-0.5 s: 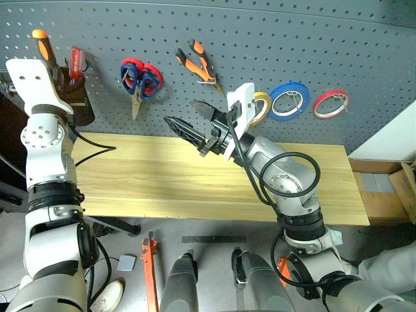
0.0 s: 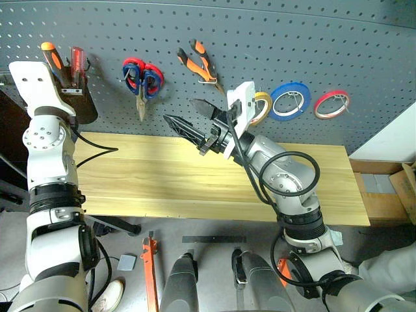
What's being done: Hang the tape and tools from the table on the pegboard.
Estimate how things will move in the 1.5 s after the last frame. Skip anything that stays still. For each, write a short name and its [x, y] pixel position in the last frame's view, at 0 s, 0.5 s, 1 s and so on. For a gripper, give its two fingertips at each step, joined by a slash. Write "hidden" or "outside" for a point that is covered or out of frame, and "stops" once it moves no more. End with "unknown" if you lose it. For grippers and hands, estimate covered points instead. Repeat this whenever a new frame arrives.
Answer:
orange and black screwdriver: [64, 77] [65, 78] [79, 87] [90, 97]
left gripper: [23, 73]/[70, 68] [78, 89]/[127, 85] [106, 143]/[152, 141] [112, 180]/[153, 178]
right gripper: [163, 116]/[190, 100] [195, 123]/[221, 106] [228, 147]/[255, 135] [247, 164]/[274, 157]

